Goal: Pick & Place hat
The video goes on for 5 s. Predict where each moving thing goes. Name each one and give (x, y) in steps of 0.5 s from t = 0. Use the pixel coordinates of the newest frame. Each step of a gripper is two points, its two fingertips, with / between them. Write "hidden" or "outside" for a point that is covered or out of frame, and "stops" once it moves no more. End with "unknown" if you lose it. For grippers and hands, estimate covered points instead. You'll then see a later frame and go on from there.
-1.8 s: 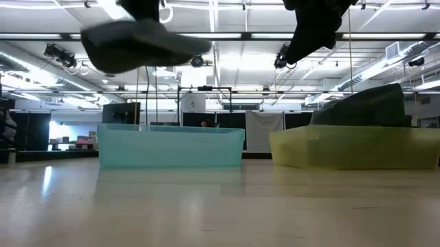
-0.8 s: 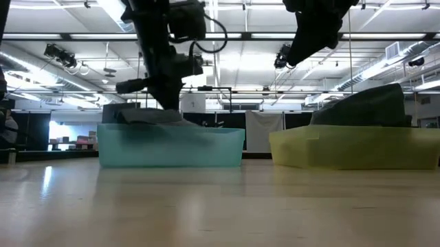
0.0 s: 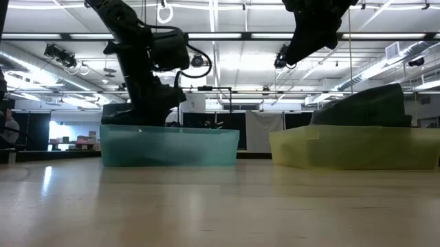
robot's left gripper: (160, 145)/(157, 146) (162, 129)/(153, 134) (164, 60)/(159, 61) (161, 37)/(159, 36) stops
robot's right gripper: (286, 61)/(289, 64) (290, 58)/(292, 63) (370, 23)/(370, 31) outside outside outside outside outside outside outside outside

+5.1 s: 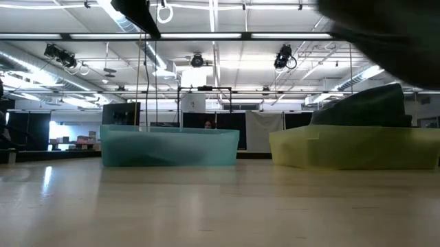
gray slipper: (160, 148) (160, 148) (160, 148) (162, 150) (162, 150) (163, 150) (171, 150) (176, 150) stops
gray slipper: (397, 33) (199, 43) (193, 113) (182, 130) (183, 129) (183, 133) (189, 134) (194, 133) stops
teal plastic bin: (170, 146) (170, 146) (170, 146) (171, 146) (171, 146) (172, 146) (181, 146) (187, 146) stops
robot's left gripper: (159, 38)/(158, 37) (149, 18)/(148, 15) (140, 14)/(138, 11) (140, 14)/(139, 11) (140, 14)/(138, 11) (139, 15)/(138, 12) (139, 14)/(138, 11) outside (108, 12)/(105, 5) (114, 34)/(111, 28) (118, 65)/(115, 61)
robot's right gripper: (411, 16)/(411, 16) (217, 27)/(217, 27) (197, 105)/(197, 105) (186, 116)/(188, 116) (182, 98)/(185, 100) (183, 141)/(183, 141) (188, 115)/(188, 115) outside (313, 34)/(313, 34) (335, 52)/(335, 52) (337, 75)/(337, 75)

